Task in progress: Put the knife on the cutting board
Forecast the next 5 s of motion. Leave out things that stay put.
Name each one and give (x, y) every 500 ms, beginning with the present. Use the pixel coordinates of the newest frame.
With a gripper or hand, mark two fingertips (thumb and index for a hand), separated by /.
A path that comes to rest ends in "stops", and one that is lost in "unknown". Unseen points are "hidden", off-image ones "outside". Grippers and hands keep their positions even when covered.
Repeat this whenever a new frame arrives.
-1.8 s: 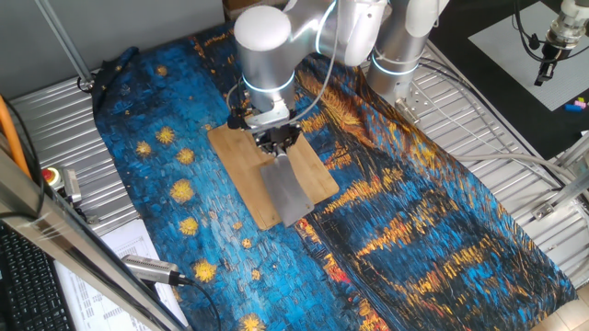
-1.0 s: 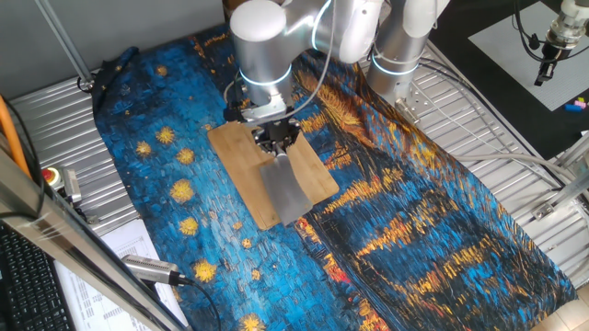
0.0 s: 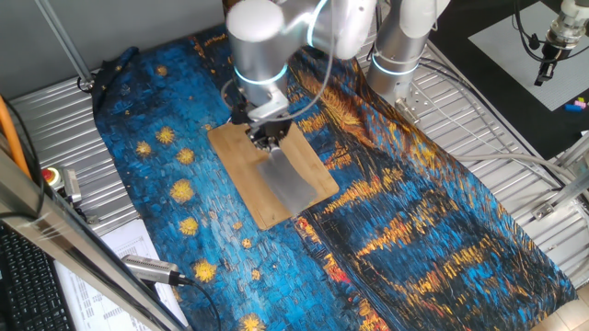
steel cleaver knife: (283, 172) (279, 170) (276, 168) stops
gripper: (276, 145)/(269, 149) (271, 144)/(265, 149) (268, 140)/(261, 144) (266, 141)/(259, 145) (265, 138)/(258, 142) (265, 138)/(258, 142) (265, 138)/(258, 142) (264, 139)/(258, 143) (266, 136)/(254, 143) (262, 133)/(251, 138) (244, 134)/(243, 134)

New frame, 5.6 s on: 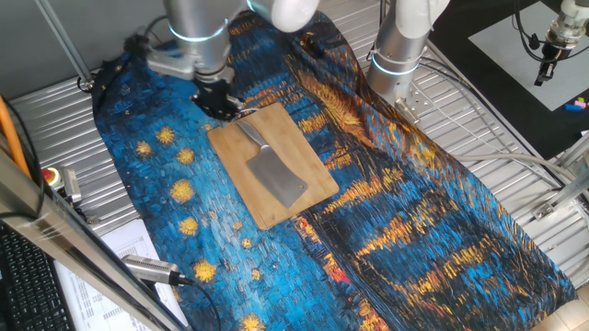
human hand: outside outside outside outside outside (22, 232)/(39, 246) (30, 240)/(49, 258) (31, 242)/(52, 260) outside outside (9, 225)/(23, 236)
gripper: (223, 124)/(223, 124) (218, 121)/(218, 121) (213, 117)/(213, 117) (208, 109)/(208, 109) stops

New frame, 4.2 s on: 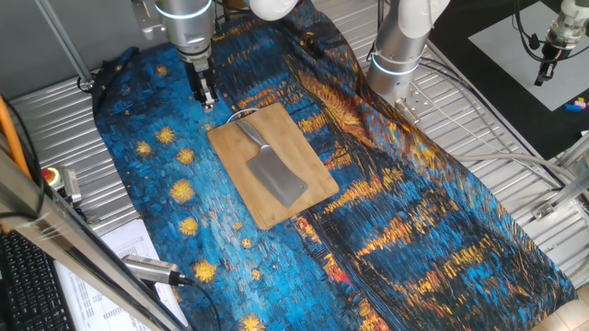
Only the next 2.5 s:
human hand: outside outside (9, 225)/(23, 236) (28, 246)/(50, 261) (24, 241)/(45, 256) (5, 221)/(18, 231)

